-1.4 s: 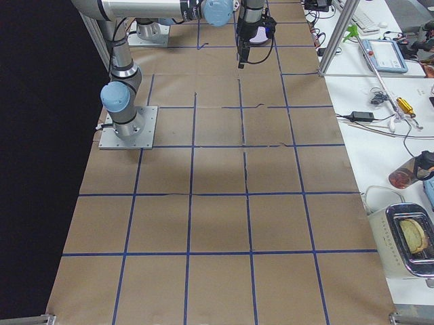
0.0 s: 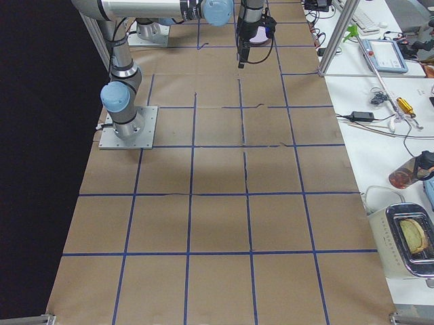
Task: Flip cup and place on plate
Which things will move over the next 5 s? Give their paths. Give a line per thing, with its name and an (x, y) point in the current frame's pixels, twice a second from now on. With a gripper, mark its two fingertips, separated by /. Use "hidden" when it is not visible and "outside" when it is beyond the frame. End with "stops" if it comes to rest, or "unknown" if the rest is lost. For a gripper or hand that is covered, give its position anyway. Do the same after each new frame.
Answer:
robot's left gripper: outside outside outside outside (256, 1)/(256, 1) (252, 15)/(252, 16) (248, 21)/(248, 21) (249, 11)/(249, 18) outside/(242, 4) outside outside

